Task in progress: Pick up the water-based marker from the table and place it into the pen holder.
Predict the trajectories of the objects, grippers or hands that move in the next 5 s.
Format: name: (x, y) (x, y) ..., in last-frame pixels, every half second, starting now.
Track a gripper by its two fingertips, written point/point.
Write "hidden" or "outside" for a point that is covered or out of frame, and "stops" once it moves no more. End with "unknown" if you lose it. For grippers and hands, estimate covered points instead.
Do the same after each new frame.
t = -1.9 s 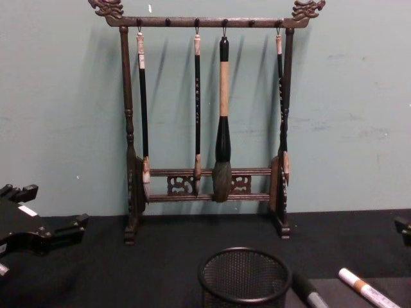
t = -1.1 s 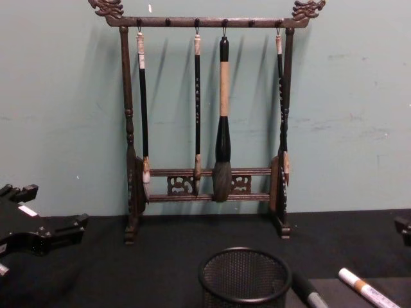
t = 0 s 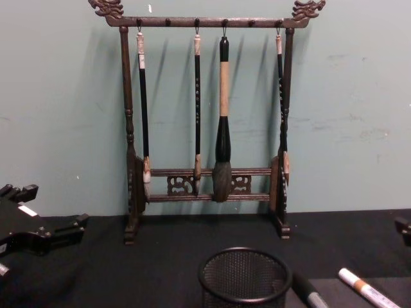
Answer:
robot's right gripper: (402, 223)/outside (402, 223)/outside (402, 224)/outside (384, 237)/outside (361, 263)/(399, 239) (350, 284)/(386, 258) (347, 292)/(383, 270) (347, 298)/(383, 276) (346, 304)/(383, 281) (345, 305)/(382, 282) (348, 302)/(378, 283)

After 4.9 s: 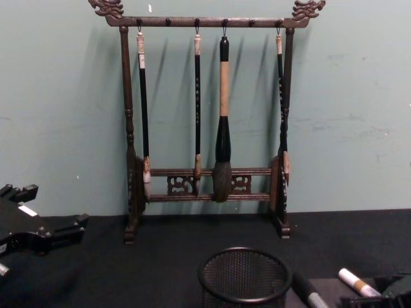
white paint marker with gold band: (378, 299) (376, 300) (375, 301) (374, 269) (356, 205) (307, 172) (256, 186) (234, 207) (225, 225) (221, 236) (229, 264)
robot's right gripper: (346, 303)/(379, 282) (355, 298)/(372, 287) (361, 295)/(368, 290) (358, 270)/(365, 265) (340, 180)/(348, 176) (284, 156)/(292, 153) (233, 160)/(240, 157) (213, 191)/(220, 189) (205, 205)/(213, 202) (204, 211)/(211, 208) (192, 213)/(218, 202)

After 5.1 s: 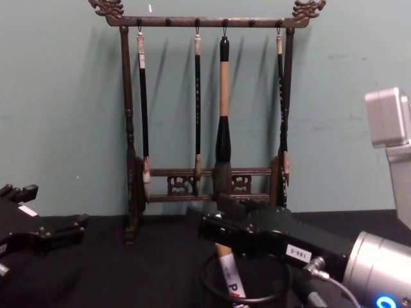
robot's right gripper: (191, 214)/(219, 202) (201, 211)/(241, 195) (269, 195)/(309, 182) (303, 247)/(344, 229) (294, 287)/(334, 264) (286, 301)/(326, 277) (287, 302)/(327, 279) (285, 304)/(326, 282) (286, 306)/(326, 283) (288, 304)/(324, 284) (297, 299)/(315, 289)

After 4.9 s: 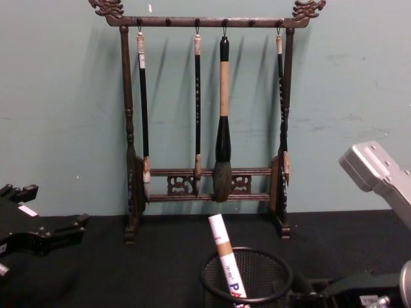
white paint marker with gold band: (231, 271) (231, 271) (231, 271) (231, 271) (231, 271) (231, 271) (231, 271) (231, 271) (231, 271) (235, 270) (241, 269)
gray marker with black cap: (318, 302) (318, 305) (321, 273) (305, 224) (284, 172) (247, 198) (238, 214) (236, 224) (235, 232) (231, 251) (228, 275)
robot's right gripper: (295, 300)/(316, 288) (302, 297)/(312, 291) (299, 275)/(309, 269) (296, 181)/(306, 177) (263, 147)/(272, 144) (223, 173)/(232, 170) (213, 189)/(223, 186) (214, 201)/(224, 197) (211, 210)/(221, 205) (207, 210)/(222, 203) (197, 214)/(231, 198)

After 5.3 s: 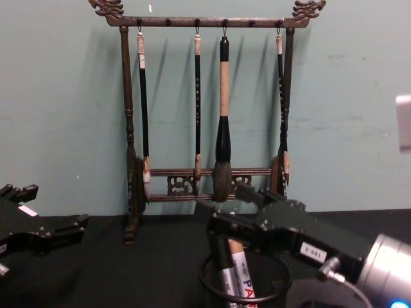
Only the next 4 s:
robot's right gripper: (198, 209)/(238, 190) (261, 158)/(302, 148) (336, 186)/(382, 173) (348, 225)/(395, 208) stops

